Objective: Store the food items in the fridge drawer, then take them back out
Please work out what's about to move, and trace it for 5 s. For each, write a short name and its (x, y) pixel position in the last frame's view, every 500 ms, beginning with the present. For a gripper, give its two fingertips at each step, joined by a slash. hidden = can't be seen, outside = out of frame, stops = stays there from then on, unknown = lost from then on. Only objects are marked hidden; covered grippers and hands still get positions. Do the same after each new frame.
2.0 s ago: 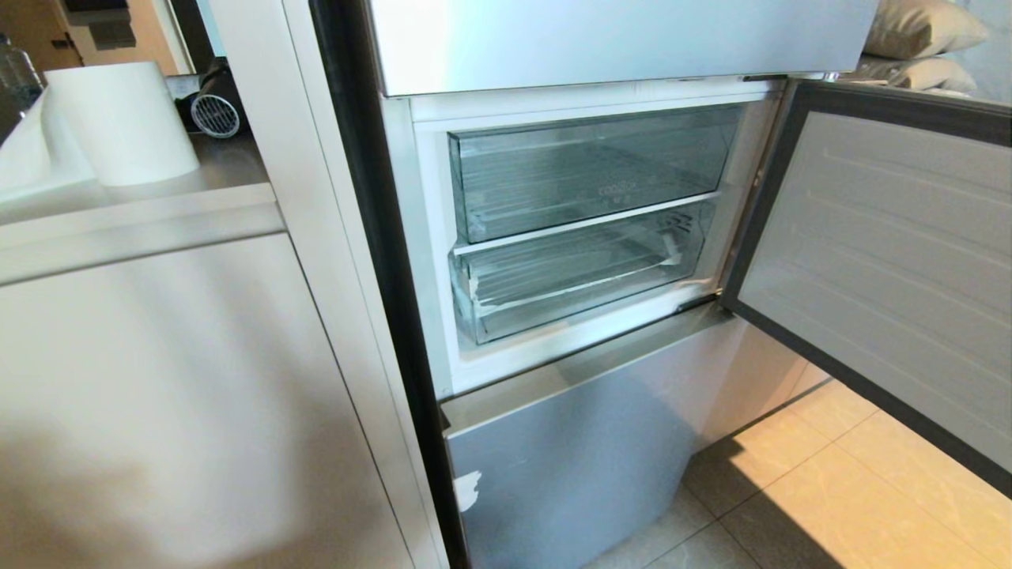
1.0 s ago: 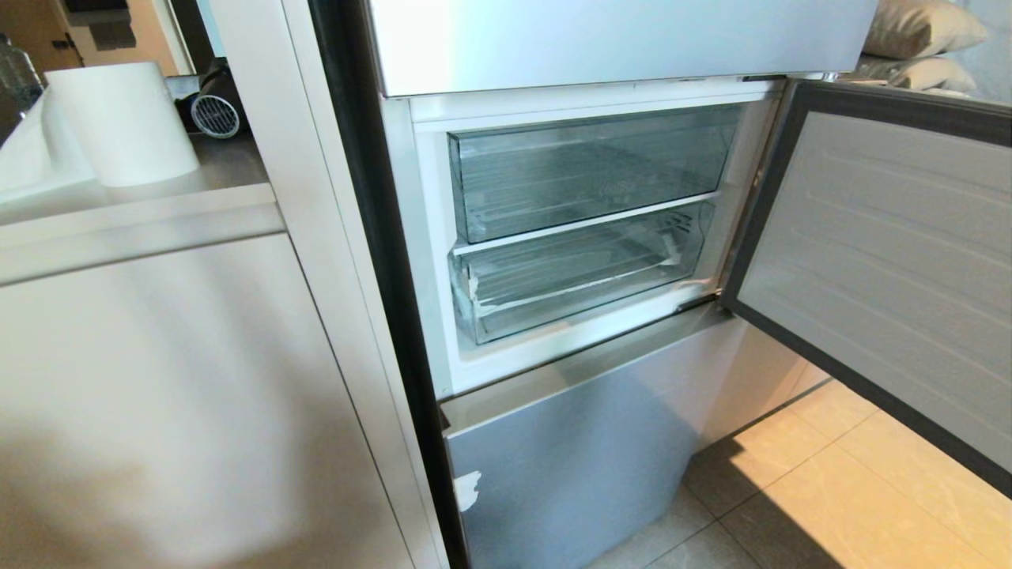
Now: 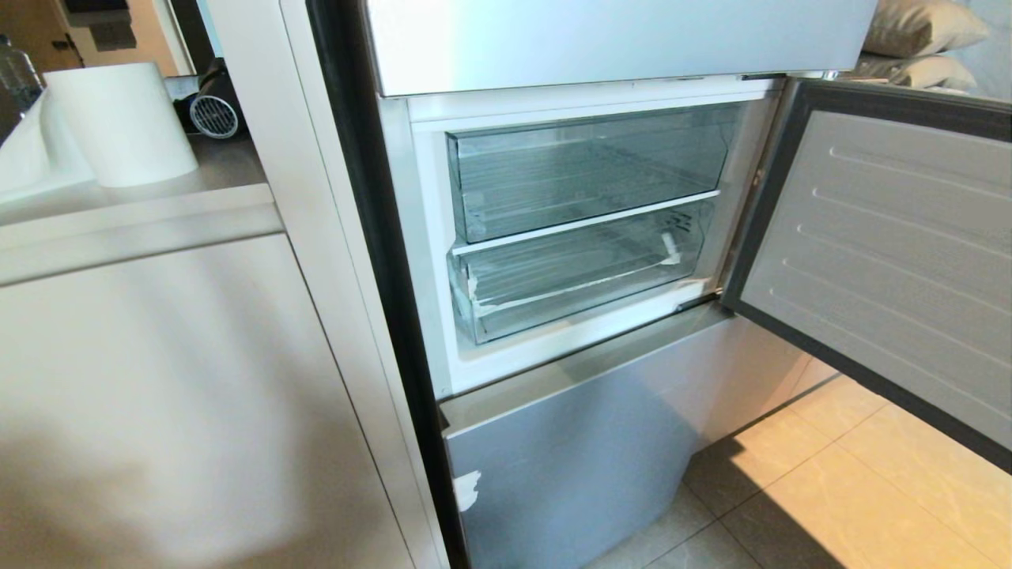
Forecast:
silver fridge door: (903, 251) (901, 261) (900, 269) stops

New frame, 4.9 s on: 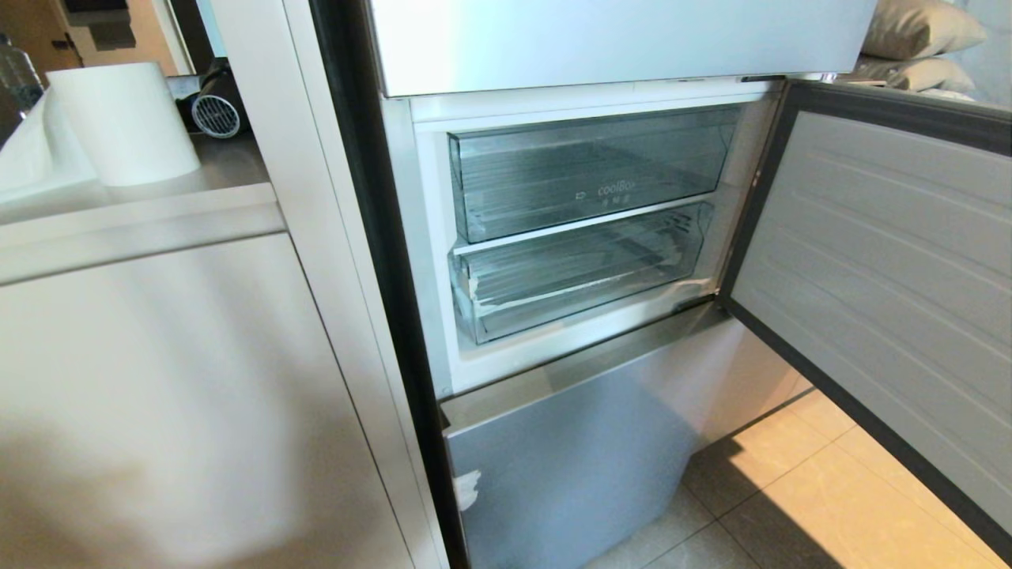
silver fridge door: (900, 277) (892, 273) (887, 270) (887, 270) (887, 270) (887, 270) (885, 275) (879, 294) (872, 312) (849, 317) (815, 314)

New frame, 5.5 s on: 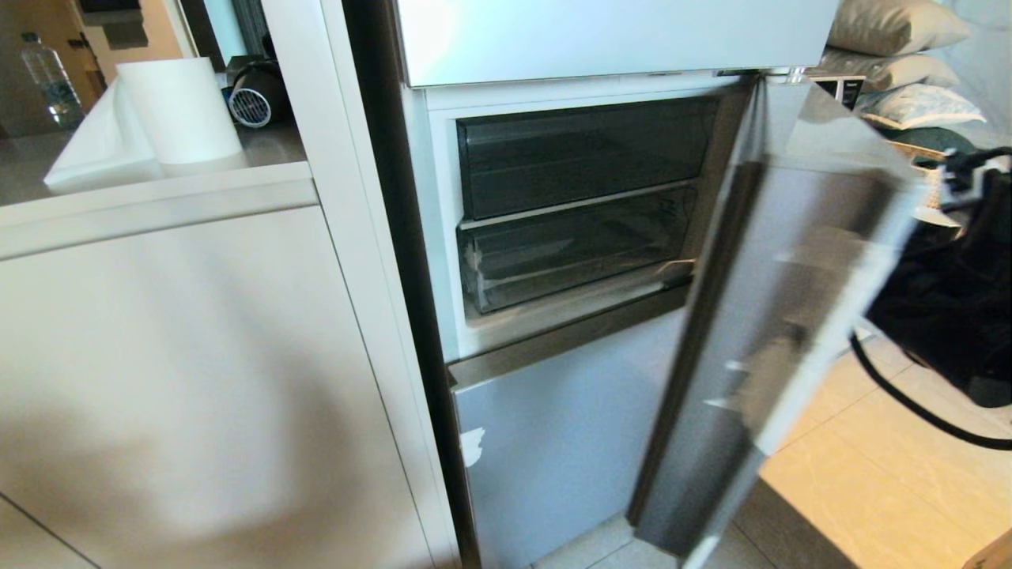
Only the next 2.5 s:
silver fridge door: (778, 310) (678, 257) (604, 218) stops
black robot gripper: (775, 253)/(780, 247) (692, 239)/(696, 233) (707, 256)/(712, 250) (897, 322)/(903, 316) outside outside

